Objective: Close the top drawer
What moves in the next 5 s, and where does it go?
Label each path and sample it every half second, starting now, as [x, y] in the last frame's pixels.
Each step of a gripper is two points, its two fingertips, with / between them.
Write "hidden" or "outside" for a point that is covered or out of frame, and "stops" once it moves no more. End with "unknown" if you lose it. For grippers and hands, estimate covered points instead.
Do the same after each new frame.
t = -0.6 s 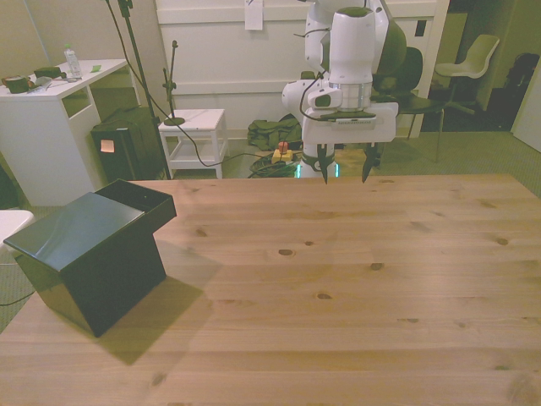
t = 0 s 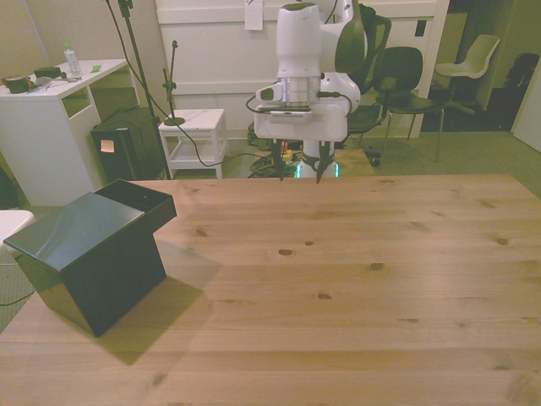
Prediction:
black plastic drawer: [123, 215] [123, 215] [123, 215] [123, 215] [123, 215] [123, 215] [122, 215] [117, 218] [109, 222] [101, 227] hidden
gripper: [293, 175]/[327, 177] [240, 181]/[270, 186] [192, 186]/[217, 195] [176, 193]/[202, 203] [177, 195]/[200, 205] [180, 198]/[191, 203] [175, 197]/[177, 198] [164, 196]/[164, 196] [152, 199]/[152, 199] [142, 200]/[142, 200] [135, 203]/[135, 203]

